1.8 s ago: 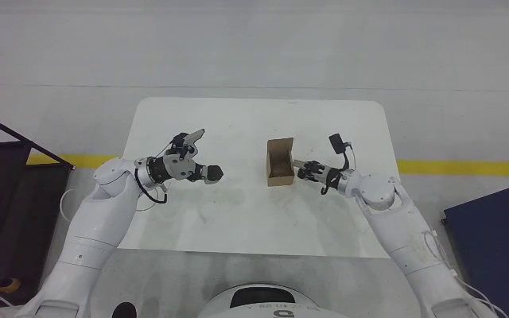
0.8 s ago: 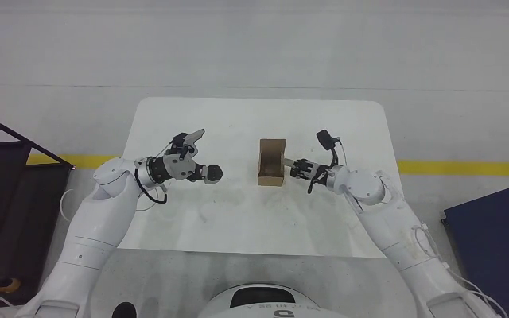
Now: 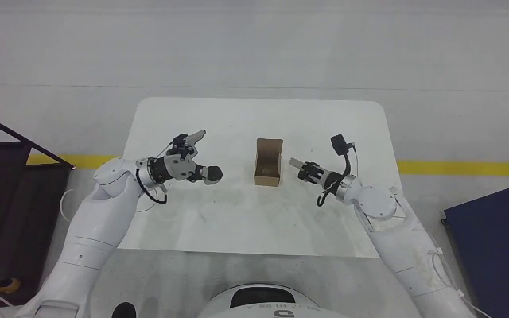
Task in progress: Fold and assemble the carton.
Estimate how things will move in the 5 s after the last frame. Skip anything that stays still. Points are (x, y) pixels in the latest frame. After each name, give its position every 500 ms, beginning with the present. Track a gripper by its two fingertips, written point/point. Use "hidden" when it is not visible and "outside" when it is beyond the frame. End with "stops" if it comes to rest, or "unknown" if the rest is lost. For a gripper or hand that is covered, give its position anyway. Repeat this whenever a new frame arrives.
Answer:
brown cardboard carton: (268, 164) (268, 164) (268, 164) (268, 164) (267, 164) (267, 164) (266, 164) (267, 164) (272, 161) (289, 167) (290, 172)
robot's left gripper: (223, 173)/(200, 128) (229, 175)/(237, 148) (243, 178)/(263, 165) (246, 171)/(262, 158) (248, 171)/(264, 157) (249, 170)/(263, 156) (250, 170)/(265, 155) (250, 171)/(265, 157) (246, 165)/(258, 151) (238, 164)/(241, 146) (245, 170)/(251, 153)
robot's right gripper: (290, 159)/(302, 168) (286, 165)/(298, 171) (277, 168)/(289, 175) (272, 165)/(284, 172) (269, 161)/(282, 169) (276, 157)/(288, 166) (270, 163)/(280, 169) (271, 165)/(279, 169) (279, 163)/(281, 164) (299, 167)/(299, 167) (300, 172)/(300, 172)

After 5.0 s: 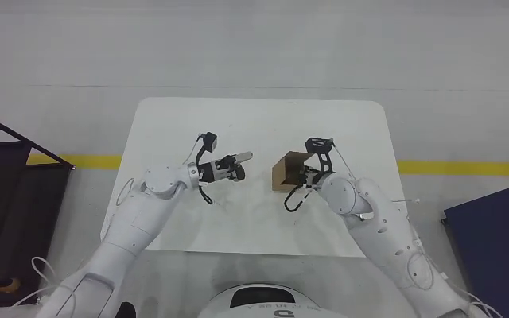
brown cardboard carton: (290, 172) (285, 168) (286, 168) (284, 166) (282, 165) (283, 166) (281, 167) (276, 166) (271, 166) (265, 167) (263, 167)
robot's left gripper: (245, 170)/(251, 153) (256, 181)/(272, 167) (250, 175)/(271, 162) (257, 176)/(278, 160) (250, 168)/(264, 147) (254, 173)/(273, 154) (260, 173)/(274, 162) (260, 176)/(277, 168) (269, 175)/(269, 175) (259, 177)/(259, 176) (255, 180)/(271, 175)
robot's right gripper: (300, 172)/(300, 172) (277, 168)/(302, 173) (283, 167)/(299, 177) (281, 163)/(297, 177) (283, 162)/(297, 176) (281, 160)/(294, 174) (276, 159)/(290, 174) stops

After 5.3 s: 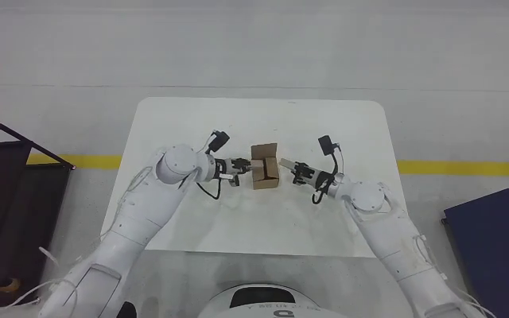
brown cardboard carton: (265, 168) (265, 168) (265, 168) (266, 166) (270, 177) (271, 180) (272, 182) stops
robot's left gripper: (239, 178)/(264, 163) (213, 161)/(228, 144) (239, 141)/(239, 140) (258, 149)/(258, 149) (263, 161)/(263, 161) (263, 162)/(263, 162) (268, 170)/(268, 169) (269, 171)/(269, 171) (257, 176)/(285, 163) stops
robot's right gripper: (281, 160)/(293, 173) (266, 173)/(278, 184) (255, 181)/(268, 191) (261, 172)/(271, 185) (273, 167)/(280, 180) (278, 167)/(284, 181) (278, 167)/(280, 182) (288, 168)/(288, 183) (293, 177)/(295, 188) (288, 182)/(291, 189) (282, 186)/(286, 192)

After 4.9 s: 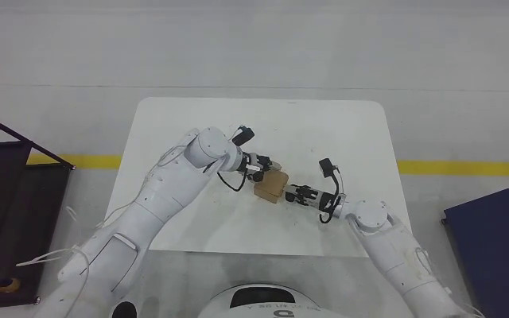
brown cardboard carton: (270, 185) (269, 186) (270, 186) (271, 185) (270, 183) (270, 183) (268, 183) (267, 182) (263, 182) (260, 179) (258, 175)
robot's left gripper: (261, 177)/(284, 166) (261, 177)/(286, 166) (261, 177)/(285, 166) (262, 172)/(290, 156) (244, 171)/(268, 149) (238, 180)/(261, 157) (239, 183)/(261, 160) (241, 183)/(262, 159) (245, 186)/(268, 163) stops
robot's right gripper: (283, 185)/(287, 191) (280, 187)/(284, 192) (287, 181)/(291, 187) (291, 178)/(294, 183) (284, 174)/(290, 177) (274, 177)/(283, 179) (277, 171)/(288, 173) (270, 178)/(283, 177) (265, 179)/(279, 178) (260, 177)/(273, 176) (265, 173)/(272, 173)

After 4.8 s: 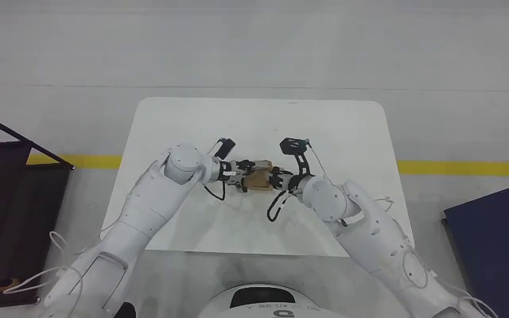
robot's left gripper: (247, 186)/(270, 163) (248, 185)/(270, 162) (234, 172)/(249, 144) (247, 172)/(262, 144) (249, 172)/(263, 145) (249, 171)/(263, 144) (246, 167)/(257, 139) (247, 169)/(257, 141) (248, 170)/(259, 142) (238, 177)/(260, 155) (238, 181)/(263, 161)
robot's right gripper: (263, 173)/(271, 174) (263, 174)/(273, 174) (264, 170)/(275, 171) (266, 162)/(279, 164) (263, 166)/(274, 167) (263, 167)/(270, 167) (269, 167)/(269, 167) (271, 164)/(271, 165) (269, 163)/(270, 163) (291, 150)/(306, 168) (284, 152)/(284, 175)

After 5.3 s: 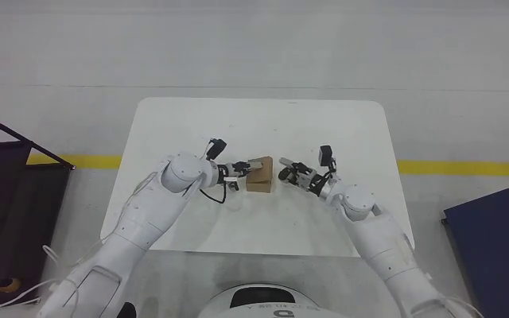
robot's right gripper: (281, 157)/(282, 172) (278, 162)/(280, 175) (273, 167)/(277, 179) (271, 169)/(276, 181) (270, 171)/(274, 182) (268, 172)/(274, 183) (265, 173)/(274, 188) (263, 174)/(273, 189) (264, 172)/(274, 186) (263, 174)/(273, 187) (271, 168)/(277, 180)

